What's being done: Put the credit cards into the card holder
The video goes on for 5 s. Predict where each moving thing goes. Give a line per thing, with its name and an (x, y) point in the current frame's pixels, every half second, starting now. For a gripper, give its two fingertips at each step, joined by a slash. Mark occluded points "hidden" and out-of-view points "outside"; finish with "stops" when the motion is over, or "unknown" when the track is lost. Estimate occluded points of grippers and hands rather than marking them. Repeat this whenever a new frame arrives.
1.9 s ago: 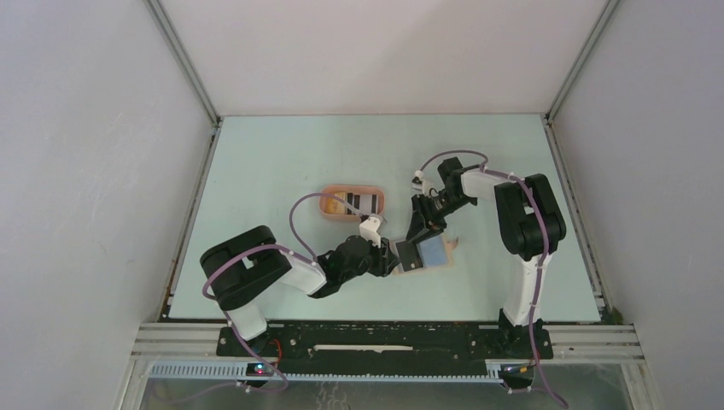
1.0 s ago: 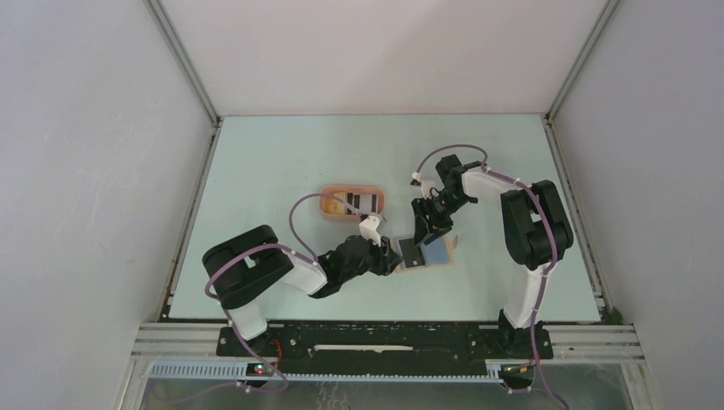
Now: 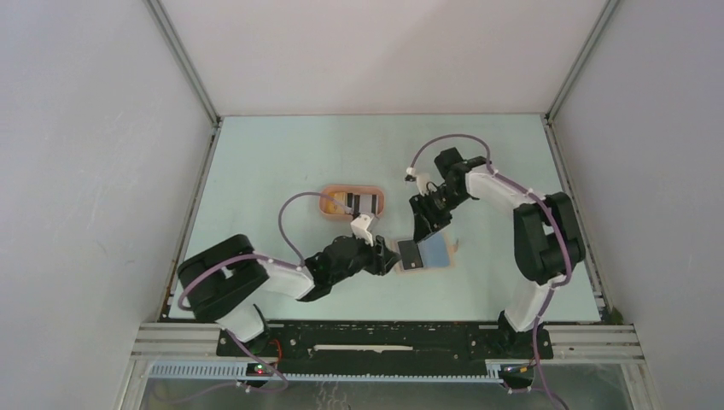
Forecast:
robot's left gripper: (390, 251)/(400, 256) (360, 226)/(380, 237) (344, 193)/(365, 197) (355, 196)/(373, 196) (357, 200)/(375, 199) (359, 198)/(378, 196) (367, 198)/(382, 196) (377, 198)/(388, 195) (387, 198)/(393, 196) (366, 196)/(380, 195) (364, 203)/(380, 203)
robot's right gripper: (415, 242)/(422, 238) (428, 218)/(434, 210) (430, 214)/(436, 206) stops

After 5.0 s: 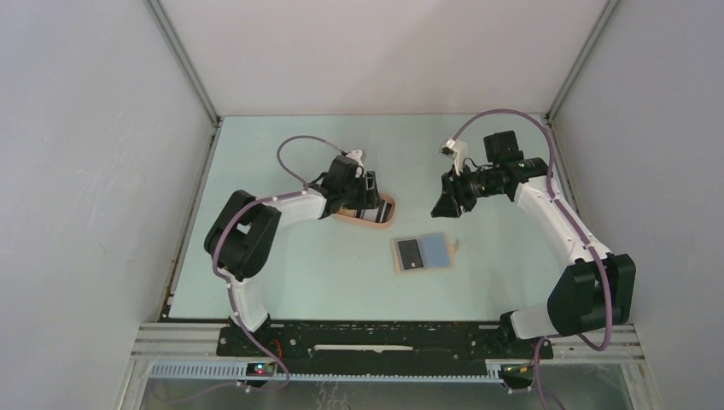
white card with black stripe: (376, 211) (376, 211) (381, 211) (383, 212) (381, 210) (378, 207) (379, 209) (396, 236) (405, 252) (407, 260) (410, 267)
robot's left gripper: (364, 203)/(381, 203) (368, 205)/(385, 205) (377, 205)/(389, 204) (390, 203)/(399, 203) (391, 213)/(396, 212) (384, 207)/(384, 207) (380, 202)/(380, 202) (392, 236)/(392, 236) (403, 254)/(403, 254) (408, 264)/(408, 264) (406, 260)/(410, 270)
robot's right gripper: (432, 213)/(438, 207) (432, 213)/(438, 207) (432, 213)/(438, 207) (433, 213)/(438, 207) (434, 212)/(439, 206) (434, 212)/(439, 206) (433, 213)/(438, 207) (434, 239)/(435, 223) (433, 270)/(426, 245) (423, 267)/(419, 256) (417, 264)/(417, 264)

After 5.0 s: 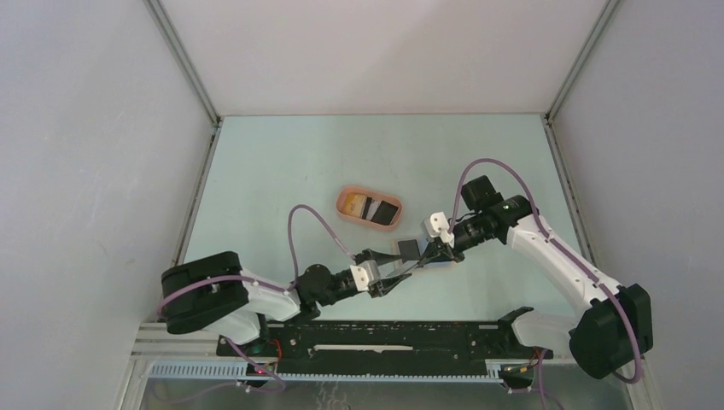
robot's left gripper: (405, 256)/(411, 272) (377, 240)/(388, 267) (388, 265)/(392, 277) (395, 269)/(396, 276) (399, 270)/(400, 273) (400, 269)/(400, 269) (397, 270)/(397, 270) (402, 265)/(402, 265) stops
robot's right gripper: (417, 263)/(417, 263) (414, 256)/(414, 256) (415, 259)/(415, 259) (416, 257)/(416, 257) (418, 256)/(418, 256) (421, 259)/(419, 249) (428, 234)/(429, 230) (428, 237)/(428, 237) (433, 248)/(433, 248) stops

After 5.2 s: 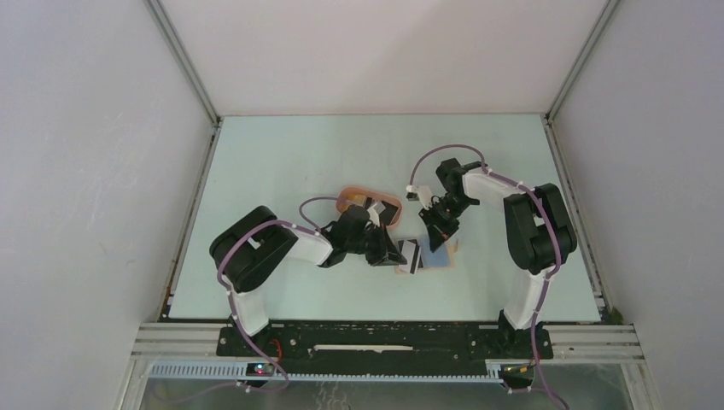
robot's left gripper: (405, 262)/(405, 262) (406, 262)/(406, 262) (409, 263)/(409, 263) (411, 260)/(411, 260) (416, 256)/(416, 256) (418, 256)/(418, 256) (422, 256)/(422, 256) stops
robot's right gripper: (432, 250)/(432, 250) (433, 250)/(433, 250) (433, 250)/(433, 250) (433, 250)/(433, 250) (433, 250)/(433, 250) (433, 250)/(433, 250) (434, 250)/(434, 250) (432, 247)/(432, 247) (418, 238)/(418, 238) (413, 236)/(413, 236) (410, 241)/(410, 241)

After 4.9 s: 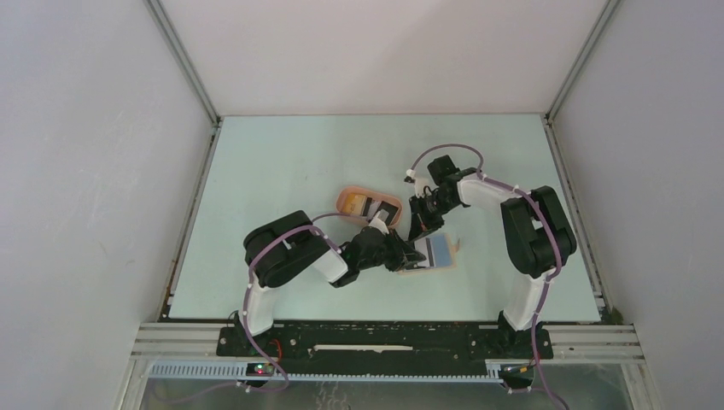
robot's left gripper: (424, 258)/(425, 258) (423, 259)/(425, 257) (422, 260)/(423, 259) (418, 261)/(420, 259) (408, 247)/(411, 246) (379, 219)/(402, 231) (390, 233)/(409, 240) (411, 246)/(427, 249) (419, 252)/(435, 253) (422, 253)/(439, 253) (427, 254)/(443, 253)
robot's right gripper: (410, 240)/(410, 240) (414, 246)/(414, 246) (419, 246)/(419, 246) (424, 247)/(424, 247) (445, 220)/(445, 220) (450, 239)/(452, 236) (454, 246)/(460, 242) (454, 253)/(458, 251) stops

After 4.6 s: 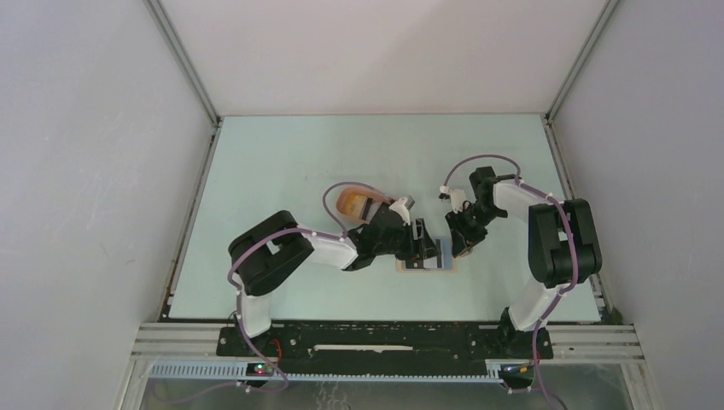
robot's left gripper: (423, 253)/(440, 253) (428, 254)/(444, 253) (425, 254)/(442, 254) (425, 254)/(442, 254) (428, 255)/(445, 255) (428, 251)/(445, 252) (403, 220)/(423, 235) (372, 207)/(398, 224) (384, 220)/(405, 240) (387, 224)/(407, 245) (388, 226)/(408, 247)
robot's right gripper: (454, 254)/(458, 253) (454, 255)/(458, 253) (454, 255)/(458, 253) (454, 255)/(458, 253) (454, 255)/(458, 253) (460, 242)/(466, 239) (452, 225)/(469, 207) (441, 246)/(451, 242) (441, 251)/(451, 250) stops

